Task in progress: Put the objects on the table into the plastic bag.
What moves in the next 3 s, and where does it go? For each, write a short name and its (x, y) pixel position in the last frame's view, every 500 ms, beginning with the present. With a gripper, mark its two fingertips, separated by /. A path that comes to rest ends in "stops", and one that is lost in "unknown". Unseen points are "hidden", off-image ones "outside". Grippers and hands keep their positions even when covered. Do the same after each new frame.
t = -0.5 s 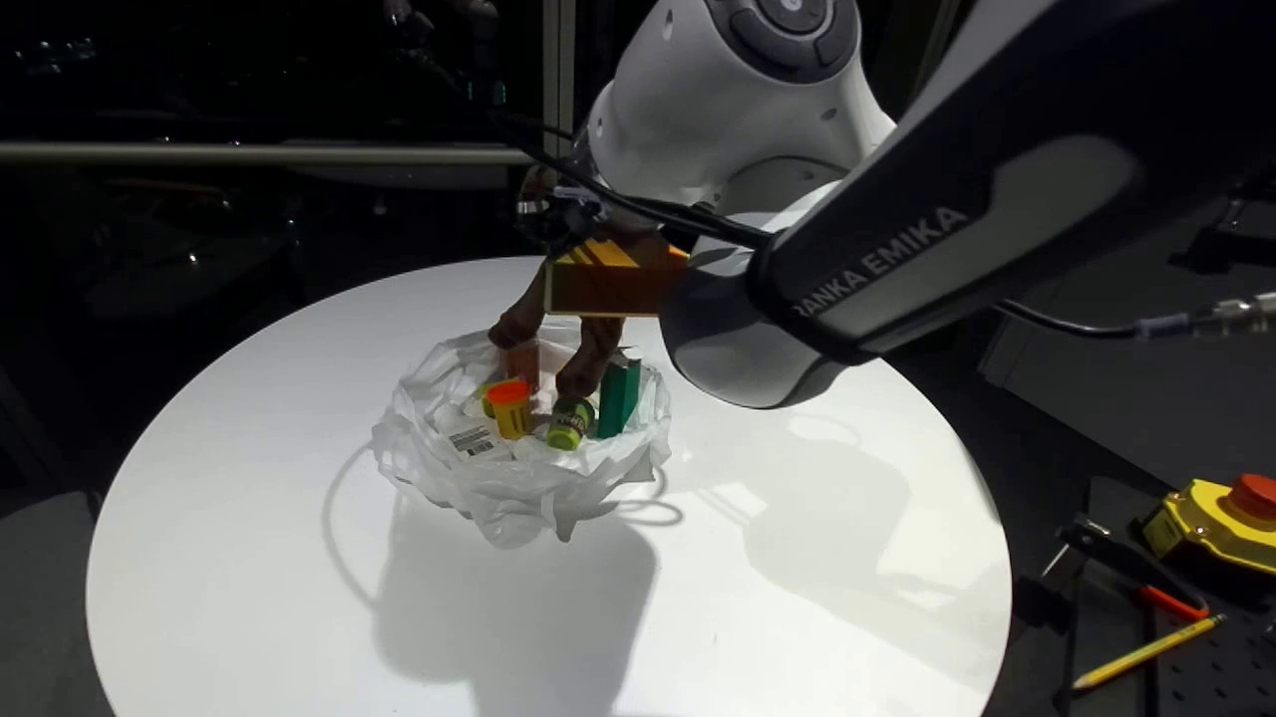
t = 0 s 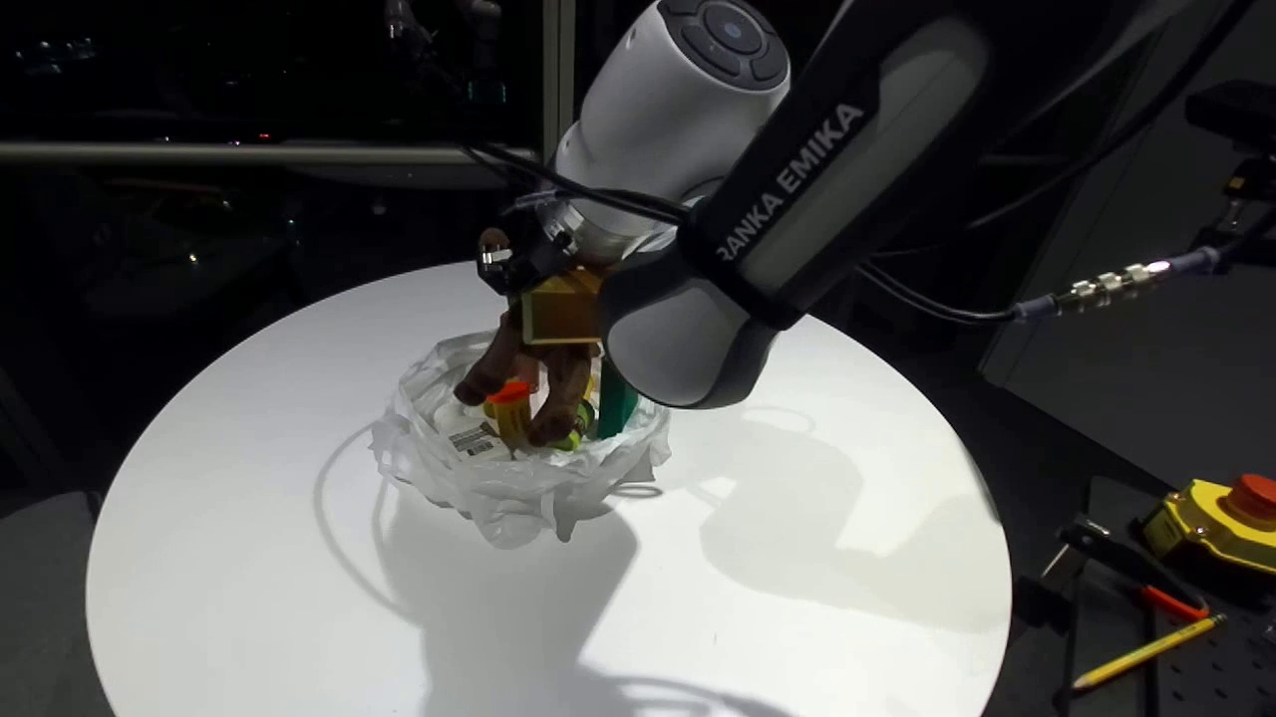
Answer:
brown plush reindeer: (530, 347) (536, 375) (542, 404) stops
gripper: (523, 302)/(513, 302) (526, 357)/(517, 358) (549, 356)/(500, 364) (570, 252)/(483, 252) (734, 232)/(651, 240) (892, 376)/(815, 400) (1005, 425)/(933, 463)

